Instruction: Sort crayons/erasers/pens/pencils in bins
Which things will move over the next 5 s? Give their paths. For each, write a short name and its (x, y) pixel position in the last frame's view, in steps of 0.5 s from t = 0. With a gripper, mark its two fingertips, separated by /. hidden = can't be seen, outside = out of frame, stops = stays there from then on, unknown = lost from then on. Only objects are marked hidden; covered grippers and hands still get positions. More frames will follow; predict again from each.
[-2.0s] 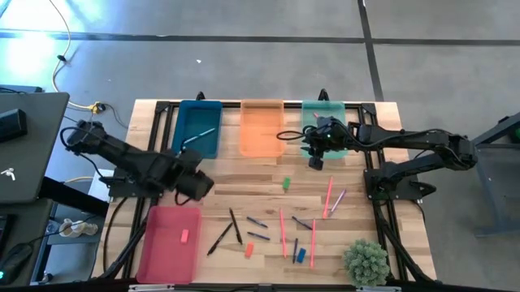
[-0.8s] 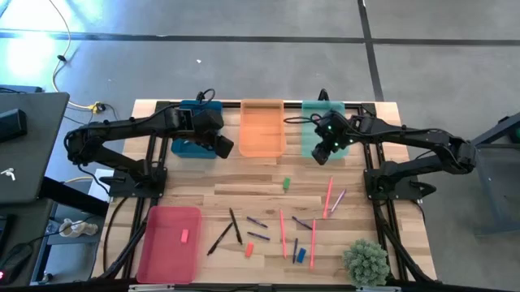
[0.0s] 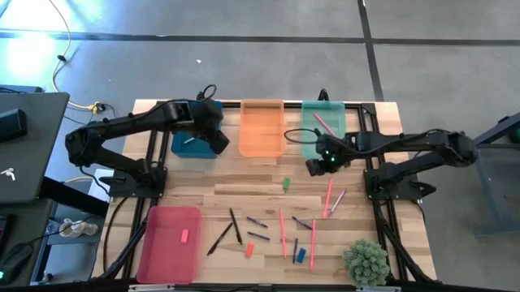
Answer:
pink pencil: (327, 198) (327, 198) (327, 198) (327, 198) (327, 198) (327, 198) (327, 198) (327, 198) (315, 199) (316, 175) (321, 145)
robot's right gripper: (312, 174)/(318, 173) (317, 190)/(325, 191) (321, 198)/(329, 199) (320, 206)/(328, 206) (321, 207)/(329, 207) (321, 209)/(329, 209) (322, 209)/(327, 210) (324, 210)/(325, 210) (311, 212)/(311, 212) (304, 172)/(304, 172) (319, 133)/(319, 133)

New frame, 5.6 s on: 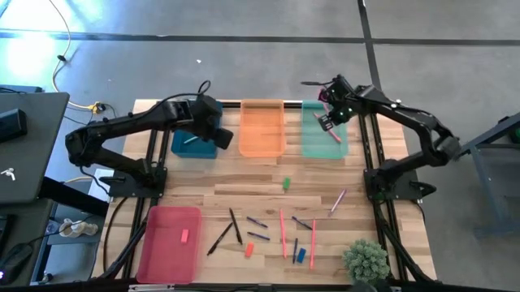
pink pencil: (327, 109) (322, 121) (323, 126) (321, 129) (318, 133) stops
robot's left gripper: (221, 138)/(228, 141) (225, 152)/(231, 156) (226, 161)/(231, 167) (234, 163)/(236, 172) (250, 165)/(250, 177) (255, 189)/(254, 200) (257, 200)/(254, 211) (254, 212)/(250, 223) (253, 214)/(250, 224) (253, 219)/(253, 220) (253, 219)/(253, 219)
robot's right gripper: (331, 122)/(331, 122) (328, 133)/(328, 133) (329, 137)/(329, 137) (326, 138)/(332, 136) (324, 129)/(330, 127) (322, 131)/(328, 130) stops

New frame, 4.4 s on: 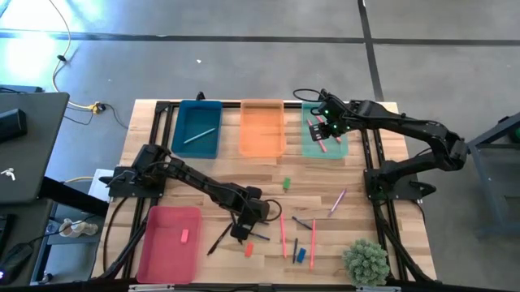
dark purple crayon: (258, 221) (258, 221) (262, 211) (267, 178) (264, 159) (260, 140) (259, 131) (261, 137) stops
robot's left gripper: (253, 219)/(253, 221) (253, 220)/(253, 220) (256, 212)/(256, 212) (264, 179)/(264, 179) (260, 132)/(261, 132) (255, 130)/(255, 130) (254, 129)/(256, 131) (251, 116)/(255, 119) (234, 116)/(237, 120) (219, 124)/(221, 129) (219, 124)/(221, 129)
robot's right gripper: (320, 133)/(326, 132) (320, 133)/(326, 132) (320, 133)/(326, 132) (320, 134)/(326, 132) (317, 131)/(323, 130) (309, 125)/(315, 122) (304, 120)/(310, 116) (301, 120)/(306, 115) (294, 131)/(298, 126) (288, 169)/(293, 167) (277, 192)/(283, 191)

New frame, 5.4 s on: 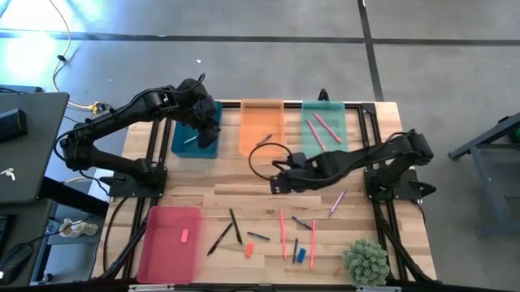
green eraser: hidden hidden (286, 183) (286, 183) (287, 183) (288, 183) (288, 183) hidden (261, 195) stops
robot's left gripper: (218, 125)/(220, 130) (213, 129)/(214, 134) (213, 129)/(215, 134) (213, 129)/(215, 134) (213, 129)/(215, 134) (213, 129)/(215, 134) (213, 129)/(214, 134) (209, 123)/(213, 131) (206, 126)/(210, 135) (201, 130)/(204, 139) (199, 128)/(203, 137)
robot's right gripper: (282, 185)/(289, 184) (282, 182)/(292, 181) (283, 178)/(292, 179) (282, 183)/(290, 184) (282, 184)/(290, 185) (287, 185)/(288, 185) (279, 185)/(280, 185) (261, 178)/(262, 178) (259, 181)/(264, 179) (243, 163)/(249, 160) (255, 178)/(261, 176)

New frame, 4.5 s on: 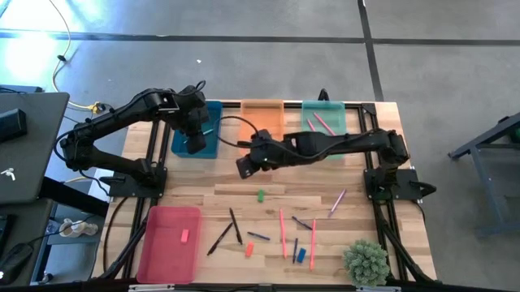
robot's right gripper: (243, 163)/(249, 160) (255, 178)/(261, 176) (258, 189)/(264, 188) (257, 193)/(263, 192) (258, 196)/(265, 195) (259, 196)/(265, 195) (257, 198)/(263, 198) (266, 197)/(269, 196) stops

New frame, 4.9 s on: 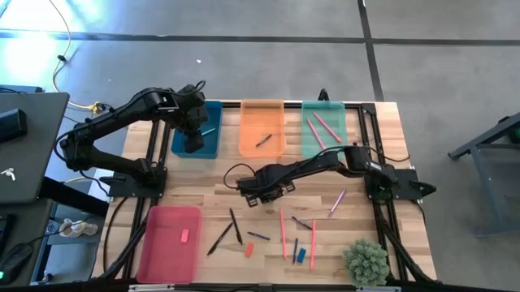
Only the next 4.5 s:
robot's left gripper: (199, 129)/(202, 138) (198, 134)/(200, 143) (211, 143)/(212, 152) (225, 144)/(227, 150) (232, 148)/(235, 152) (237, 146)/(241, 150) (240, 145)/(243, 148) (241, 145)/(243, 147) stops
robot's right gripper: (268, 198)/(271, 197) (263, 197)/(266, 196) (250, 186)/(253, 184) (241, 171)/(244, 169) (243, 156)/(245, 153) (243, 152)/(246, 148) (241, 149)/(243, 145) stops

